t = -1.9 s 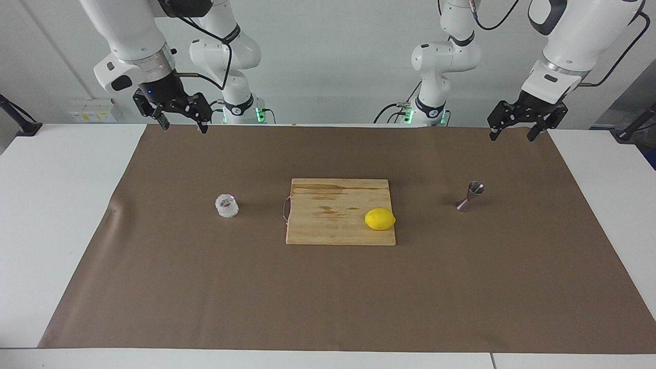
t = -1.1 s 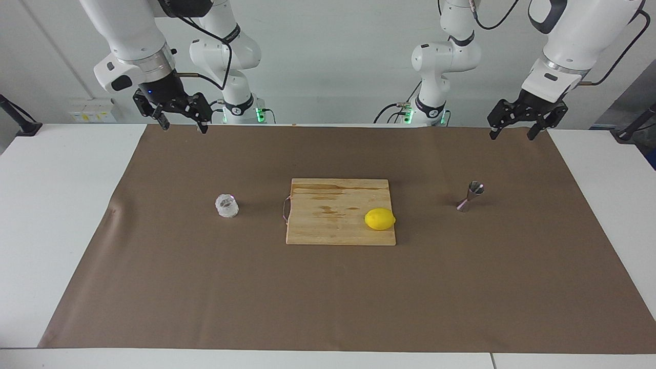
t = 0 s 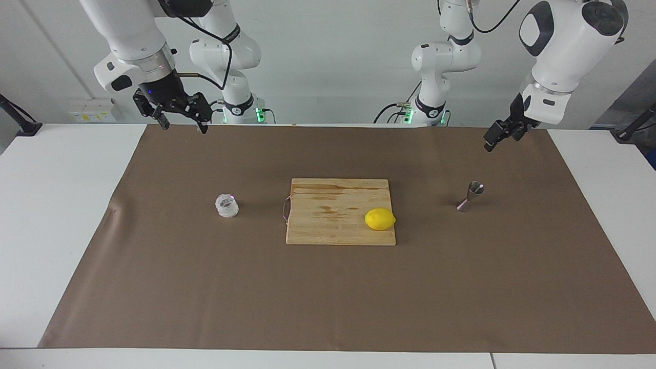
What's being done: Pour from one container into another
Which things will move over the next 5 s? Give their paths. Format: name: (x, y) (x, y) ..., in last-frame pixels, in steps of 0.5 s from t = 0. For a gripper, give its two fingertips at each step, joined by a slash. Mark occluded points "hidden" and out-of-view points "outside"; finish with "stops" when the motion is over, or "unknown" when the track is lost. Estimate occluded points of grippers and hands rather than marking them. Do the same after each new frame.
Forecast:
metal jigger: (470, 196) (470, 196) (470, 196) (470, 196) (470, 196) (470, 196) (470, 196) (470, 198) (470, 198) (459, 194) (422, 190)
robot's left gripper: (491, 150)/(516, 139) (491, 183)/(499, 163) (487, 199)/(488, 177) (481, 202)/(481, 181) (478, 203)/(479, 182) (477, 205)/(476, 184) (475, 204)/(475, 189) (475, 202)/(474, 192) (475, 201)/(475, 192) (468, 197)/(467, 188) (424, 194)/(423, 183)

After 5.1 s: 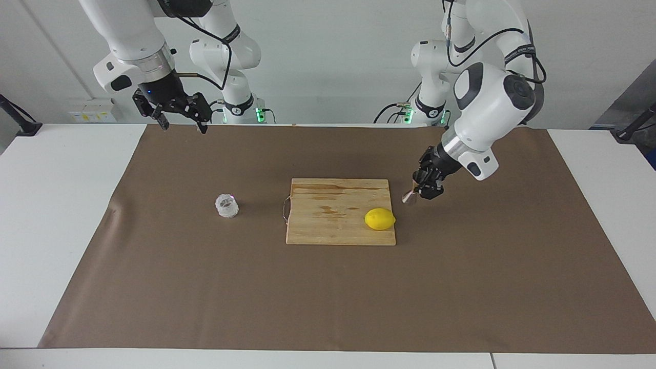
metal jigger: (415, 190) (358, 184) (335, 188) (328, 192) (323, 189) (320, 187) stops
robot's left gripper: (415, 193)/(415, 183) (359, 184)/(359, 175) (332, 192)/(333, 183) (326, 195)/(326, 186) (318, 191)/(319, 182) (318, 192)/(319, 183) (320, 198)/(323, 176) (337, 187)/(346, 166) (376, 190)/(390, 171) (437, 173)/(460, 162) (477, 165)/(509, 163)
robot's right gripper: (168, 127)/(204, 130) (168, 127)/(203, 130) (167, 127)/(203, 130) (167, 127)/(203, 130) (167, 127)/(203, 130) (167, 127)/(203, 130) (167, 127)/(203, 130) (167, 127)/(203, 130) (171, 133)/(207, 135) (182, 149)/(218, 143) (185, 172)/(213, 153)

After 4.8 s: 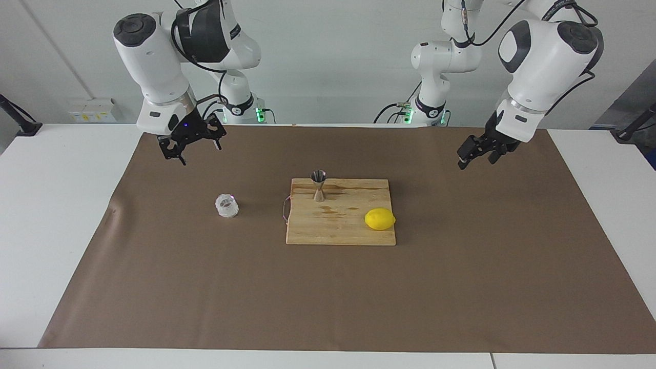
small clear glass: (227, 206) (227, 206) (227, 206) (227, 206) (228, 206) (228, 206) (229, 205) (232, 204) (241, 204) (256, 201) (271, 194)
robot's left gripper: (465, 166)/(494, 161) (485, 154)/(519, 154) (495, 139)/(529, 139) (494, 135)/(530, 135) stops
robot's right gripper: (186, 162)/(218, 148) (185, 185)/(206, 162) (199, 210)/(213, 186) (213, 211)/(224, 188) (222, 217)/(230, 194) (223, 217)/(232, 195) (226, 215)/(231, 201) (229, 214)/(233, 202) (237, 215)/(242, 203) (252, 212)/(256, 200) (265, 206)/(269, 194)

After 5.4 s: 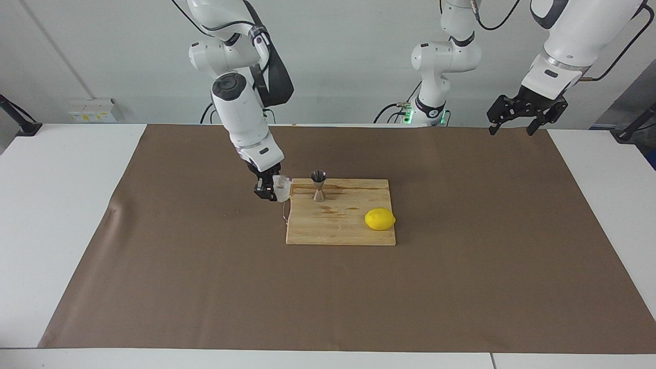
small clear glass: (281, 189) (291, 185) (297, 183) (298, 183) (299, 182) (300, 181) (301, 181) (302, 179) stops
robot's right gripper: (273, 200)/(277, 188) (286, 195)/(289, 183) (289, 194)/(290, 183) (291, 194)/(291, 183) (295, 193)/(293, 182) (296, 192)/(293, 182) (297, 191)/(294, 182) (301, 189)/(297, 180) (300, 187)/(295, 178) stops

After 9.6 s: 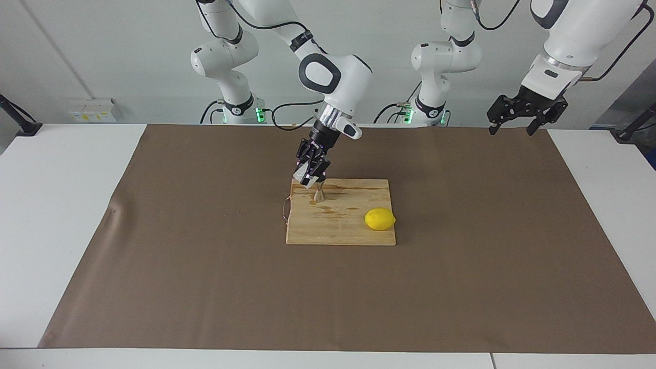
small clear glass: (306, 174) (306, 174) (305, 175) (297, 177) (282, 185) (264, 195) (243, 203) (235, 204) stops
robot's right gripper: (304, 184)/(298, 176) (303, 184)/(297, 176) (303, 183)/(299, 175) (292, 184)/(290, 175) (277, 194)/(277, 183) (255, 207)/(257, 195) (233, 216)/(237, 204) (230, 214)/(234, 202) (227, 218)/(234, 197) (203, 209)/(216, 186) (179, 181)/(208, 164)

